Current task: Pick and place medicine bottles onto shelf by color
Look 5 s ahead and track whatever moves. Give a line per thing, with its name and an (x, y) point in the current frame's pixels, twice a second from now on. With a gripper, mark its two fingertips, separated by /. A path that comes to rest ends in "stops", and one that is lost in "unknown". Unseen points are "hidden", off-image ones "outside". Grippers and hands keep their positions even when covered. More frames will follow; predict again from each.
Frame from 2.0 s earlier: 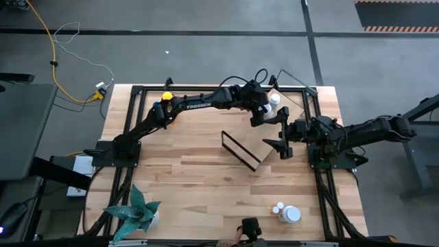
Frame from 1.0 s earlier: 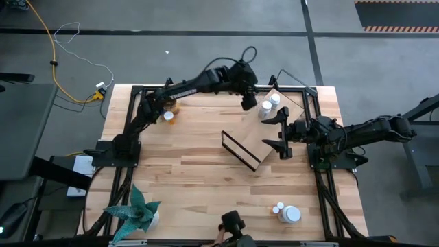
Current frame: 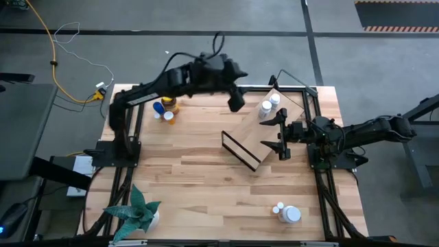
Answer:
robot's left gripper: (246, 73)/(251, 86) (201, 96)/(204, 106) (181, 111)/(183, 122) (182, 115)/(183, 127) stops
robot's right gripper: (260, 141)/(259, 124) (260, 141)/(259, 124) (260, 140)/(259, 123) (260, 140)/(259, 123) (257, 142)/(256, 126) (269, 170)/(267, 155) (285, 202)/(293, 189) (288, 218)/(301, 209) stops

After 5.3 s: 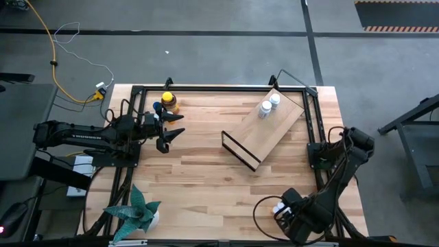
large white bottle: (288, 215) (274, 178) (261, 142) (260, 124) (268, 117) (275, 111) (278, 108) stops
orange pill vial: (274, 211) (269, 206) (263, 202) stops
robot's right gripper: (291, 216)/(300, 210) (282, 214)/(288, 206) (267, 164)/(273, 154) (266, 113)/(275, 108) (284, 112)/(293, 109) (280, 110)/(289, 108) (280, 110)/(290, 108) (278, 109)/(287, 107) (279, 109)/(289, 107) (279, 110)/(289, 107) (278, 104)/(291, 99)

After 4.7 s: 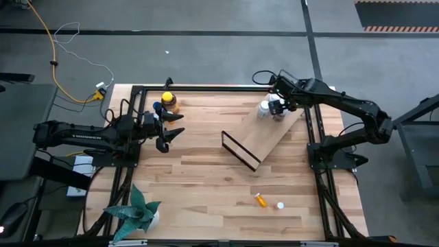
robot's left gripper: (184, 116)/(185, 128) (184, 116)/(185, 128) (184, 117)/(185, 128) (179, 104)/(185, 112) (163, 87)/(173, 92) (164, 83)/(174, 88) (158, 86)/(172, 92) (159, 89)/(173, 93) (159, 91)/(172, 95) (158, 93)/(171, 96) (158, 95)/(169, 98)
robot's right gripper: (278, 108)/(291, 105) (278, 111)/(291, 105) (258, 141)/(263, 131) (253, 147)/(257, 132) (249, 146)/(255, 132) (249, 143)/(256, 130) stops

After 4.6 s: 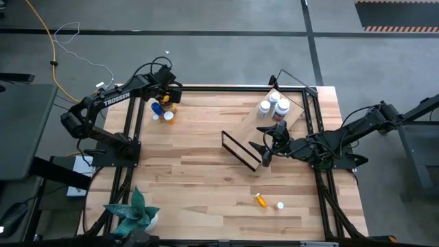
brown bottle with yellow cap: (168, 103) (177, 100) (187, 98) (200, 98) (231, 114) (246, 124) (250, 129) stops
robot's left gripper: (158, 94)/(171, 96) (159, 95)/(168, 97) (166, 90)/(174, 91) (193, 86)/(200, 91) (232, 105)/(236, 114) (251, 119)/(253, 129) (251, 119)/(253, 130) (245, 106)/(248, 119) (222, 92)/(228, 105) (200, 113)/(203, 124) (194, 118)/(196, 130)
robot's right gripper: (249, 142)/(256, 129) (249, 142)/(256, 129) (249, 142)/(256, 129) (248, 144)/(255, 129) (251, 153)/(255, 136) stops

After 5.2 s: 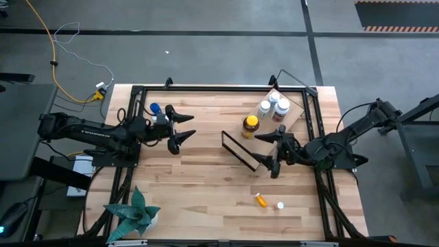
robot's right gripper: (251, 154)/(254, 138) (274, 184)/(284, 172) (279, 203)/(291, 193) (278, 211)/(289, 202) (278, 218)/(286, 207) (279, 216)/(277, 202) (282, 218)/(278, 205) (280, 212)/(277, 202) stops

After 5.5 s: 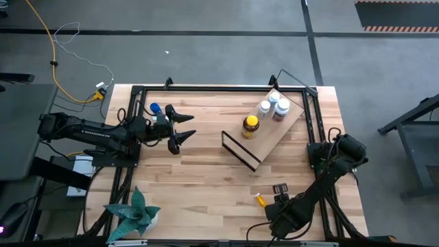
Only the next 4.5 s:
robot's left gripper: (194, 117)/(196, 130) (194, 117)/(196, 130) (194, 117)/(196, 130) (194, 117)/(196, 131) (194, 117)/(196, 130) (194, 117)/(196, 130) (194, 117)/(196, 131) (194, 117)/(196, 130) (195, 118)/(196, 132) (202, 145)/(199, 161)
robot's right gripper: (281, 209)/(279, 202) (280, 213)/(278, 206) (281, 212)/(279, 206) (281, 212)/(279, 205) (281, 212)/(279, 205) (280, 211)/(279, 206) (280, 211)/(279, 206) (281, 211)/(279, 206) (280, 207)/(279, 201) (258, 195)/(257, 189)

